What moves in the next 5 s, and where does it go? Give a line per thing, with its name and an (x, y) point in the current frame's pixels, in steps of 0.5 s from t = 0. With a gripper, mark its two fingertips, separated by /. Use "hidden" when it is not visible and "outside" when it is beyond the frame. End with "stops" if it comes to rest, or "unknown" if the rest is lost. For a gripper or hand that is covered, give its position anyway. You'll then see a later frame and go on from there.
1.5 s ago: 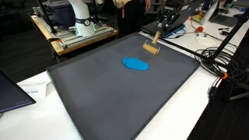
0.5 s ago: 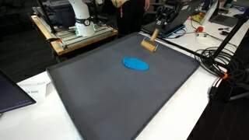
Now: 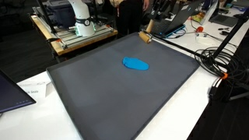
wooden roller: (146, 34) (141, 35) (137, 37) (132, 38) (129, 42) (126, 42) (124, 40) (125, 37) (135, 39) (143, 43) (144, 47)
gripper: (156, 18)/(152, 16) (147, 12)/(146, 11) (137, 14)/(139, 13) (128, 21)/(133, 19) (123, 23)/(131, 20) (118, 24)/(127, 22) (117, 19)/(125, 17) (118, 19)/(126, 17) (131, 23)/(139, 22) (140, 28)/(148, 28) (141, 35)/(149, 36)

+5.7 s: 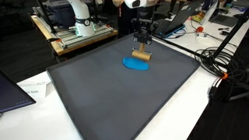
wooden roller: (142, 52) (142, 55) (142, 57) (142, 58) (142, 58) (142, 59) (142, 59) (142, 60) stops
gripper: (139, 38)/(147, 40) (139, 43)/(146, 45) (141, 44)/(148, 46) (141, 45)/(149, 47) (141, 45)/(148, 47) (141, 46)/(148, 48) (141, 46)/(148, 48) (140, 47)/(147, 49) stops

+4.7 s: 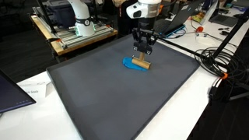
wooden roller: (141, 61) (141, 61) (141, 62) (140, 62) (140, 62) (139, 63) (139, 64) (139, 65) stops
gripper: (139, 48)/(146, 50) (139, 48)/(146, 51) (139, 49)/(146, 51) (138, 49)/(145, 51) (138, 50)/(145, 52) (137, 50)/(144, 53) (136, 51)/(144, 54) (136, 52)/(143, 54) stops

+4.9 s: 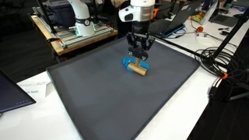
wooden roller: (138, 66) (137, 67) (136, 67) (135, 69) (133, 71) (130, 73) (123, 79) (117, 85) (117, 84) (121, 75) (126, 64)
gripper: (135, 53)/(142, 56) (134, 54)/(141, 56) (133, 54)/(140, 57) (132, 55)/(139, 58) (129, 57)/(137, 59) (127, 59)/(134, 62) (120, 63)/(128, 66) (115, 68)/(122, 71) (114, 67)/(122, 71) (117, 58)/(125, 61) (123, 43)/(132, 44)

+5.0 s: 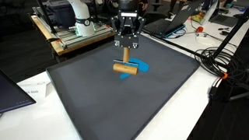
wooden roller: (126, 64) (132, 56) (139, 48) (146, 41) (149, 39) (148, 38) (144, 39) (135, 42) (121, 47) (110, 49) (108, 49)
gripper: (123, 43)/(132, 44) (130, 31)/(140, 31) (136, 27)/(144, 26) (142, 22)/(149, 20) (145, 20)/(151, 17) (143, 20)/(149, 17) (144, 17)/(150, 14) (128, 24)/(137, 22) (114, 27)/(124, 26) (102, 27)/(112, 29) (100, 25)/(110, 27)

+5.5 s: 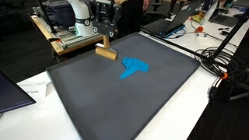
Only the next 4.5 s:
wooden roller: (106, 49) (109, 47) (112, 45) (115, 42) (117, 40) (122, 38) (129, 35) (138, 36) (141, 40) (142, 43)
gripper: (101, 30)/(109, 32) (105, 27)/(113, 30) (111, 25)/(117, 29) (114, 22)/(120, 26) (116, 20)/(122, 24) (123, 18)/(131, 21) (131, 15)/(139, 18) (140, 15)/(148, 17) (143, 22)/(150, 23) (140, 28)/(147, 28)

